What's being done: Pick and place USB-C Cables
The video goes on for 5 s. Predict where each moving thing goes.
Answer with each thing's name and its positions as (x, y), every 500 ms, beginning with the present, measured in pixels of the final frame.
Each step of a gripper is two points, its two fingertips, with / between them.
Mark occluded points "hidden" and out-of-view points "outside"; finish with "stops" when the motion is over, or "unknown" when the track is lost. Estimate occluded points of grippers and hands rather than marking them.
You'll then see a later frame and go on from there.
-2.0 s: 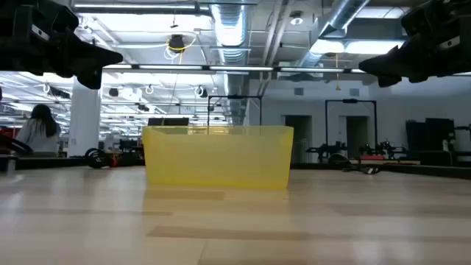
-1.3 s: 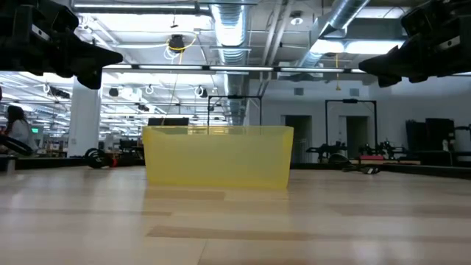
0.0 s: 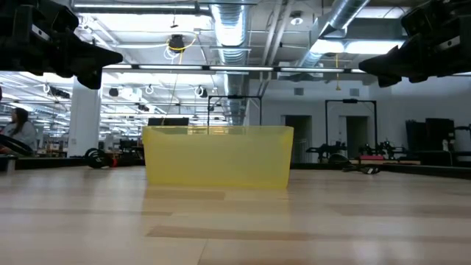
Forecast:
robot's left gripper: (122, 60)/(122, 60) (122, 60)/(122, 60) (126, 37)/(126, 37) (117, 8)/(117, 8) (137, 42)/(137, 42) (139, 74)/(142, 73) (142, 88)/(146, 86) (141, 98)/(146, 96) (157, 107)/(161, 108) (136, 125)/(150, 128) (118, 132)/(134, 135)
robot's right gripper: (363, 65)/(359, 67) (363, 65)/(359, 67) (363, 65)/(359, 67) (363, 65)/(359, 67) (347, 33)/(347, 38) (343, 87)/(346, 90) (316, 80)/(318, 83) (298, 91)/(300, 93) (299, 91)/(308, 100) (290, 88)/(302, 97) (280, 91)/(292, 100)

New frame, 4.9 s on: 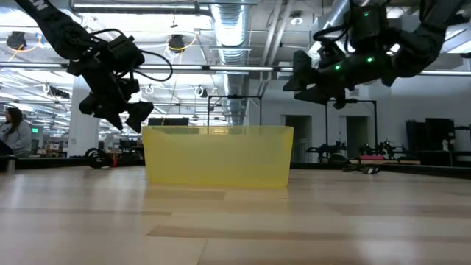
coiled black cable: (112, 159) (112, 159) (112, 159) (111, 159) (111, 158) (108, 158) (107, 158) (117, 159) (145, 128) (188, 71) (215, 84)
robot's left gripper: (121, 130)/(137, 134) (113, 135)/(128, 139) (110, 137)/(125, 140) (107, 154)/(122, 157) (103, 160)/(115, 166) (106, 163)/(109, 164) (106, 164)/(110, 167) (124, 165)/(126, 166) (151, 145)/(152, 146) (198, 58)/(198, 58) (220, 95)/(219, 97)
robot's right gripper: (283, 89)/(294, 97) (261, 87)/(271, 96) (254, 82)/(264, 94) (262, 33)/(269, 51) (264, 28)/(270, 46) (264, 26)/(270, 44) (264, 27)/(270, 45) (265, 39)/(272, 55) (270, 42)/(278, 55) (285, 44)/(298, 49) (297, 19)/(310, 26)

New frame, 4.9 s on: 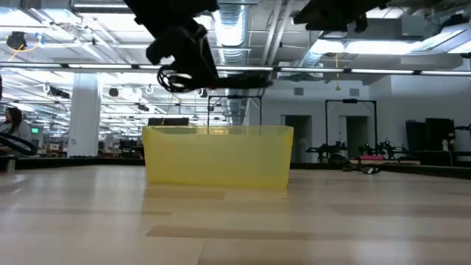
coiled black cable: (214, 79) (219, 103) (222, 131) (223, 160) stops
robot's left gripper: (218, 88)/(217, 89) (223, 119)/(221, 121) (224, 126)/(221, 128) (226, 122)/(226, 126) (139, 75)/(140, 74) outside outside outside outside outside (118, 84)/(116, 86)
robot's right gripper: (296, 20)/(308, 27) (296, 29)/(309, 33) (296, 38)/(309, 41) (296, 43)/(308, 45) (292, 45)/(304, 49) (283, 32)/(292, 42) (281, 24)/(290, 36) (280, 20)/(287, 32) (280, 19)/(287, 32) (281, 22)/(288, 34) (282, 15)/(288, 29)

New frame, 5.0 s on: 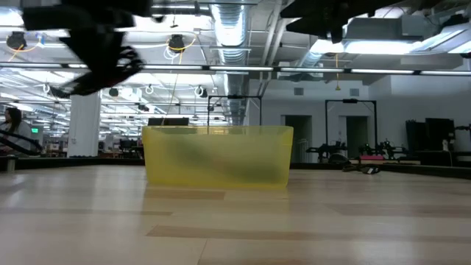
black cable with red strap: (99, 76) (183, 76) (220, 99) (225, 137) (230, 164) (235, 172) stops
robot's left gripper: (118, 84)/(116, 86) (209, 88)/(207, 88) (235, 84)/(234, 84) (224, 117)/(221, 117) (224, 134)/(218, 136) (228, 86)/(227, 89) (237, 69)/(242, 69) (239, 119)/(241, 122) (231, 149)/(229, 151) (235, 161)/(230, 164) (239, 161)/(235, 163)
robot's right gripper: (282, 15)/(288, 29) (286, 21)/(292, 33) (285, 22)/(292, 34) (286, 24)/(292, 35) (286, 26)/(293, 37) (287, 27)/(293, 38) (288, 30)/(294, 41) (288, 39)/(295, 48) (296, 66)/(304, 72) (301, 79)/(309, 83) (302, 81)/(310, 85)

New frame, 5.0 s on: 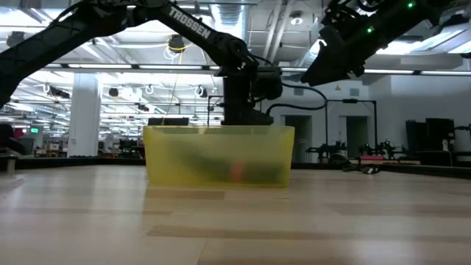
robot's left gripper: (239, 161)/(235, 163) (251, 162)/(249, 163) (239, 165)/(239, 165) (257, 146)/(257, 146) (262, 149)/(258, 150) (260, 171)/(253, 173) (254, 174)/(251, 174) (257, 145)/(259, 145) (242, 154)/(254, 157) (244, 152)/(260, 155) (245, 159)/(262, 161)

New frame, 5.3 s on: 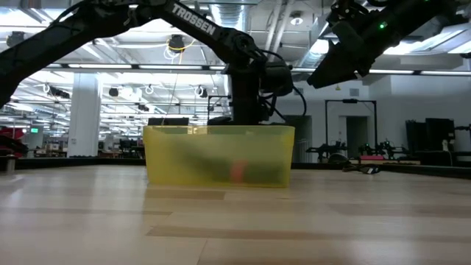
robot's left gripper: (239, 159)/(255, 163) (236, 166)/(252, 170) (240, 169)/(253, 174) (232, 168)/(235, 172) (242, 161)/(247, 164) (246, 162)/(254, 164) (244, 174)/(250, 176) (249, 171)/(249, 171) (241, 128)/(241, 128) (219, 117)/(219, 117) (223, 146)/(220, 148)
robot's right gripper: (309, 82)/(315, 87) (309, 83)/(316, 87) (309, 83)/(316, 87) (309, 83)/(315, 87) (309, 82)/(315, 87) (309, 82)/(315, 87) (309, 82)/(315, 87) (309, 82)/(315, 87) (311, 76)/(317, 81) (299, 49)/(306, 60) (295, 41)/(302, 53)

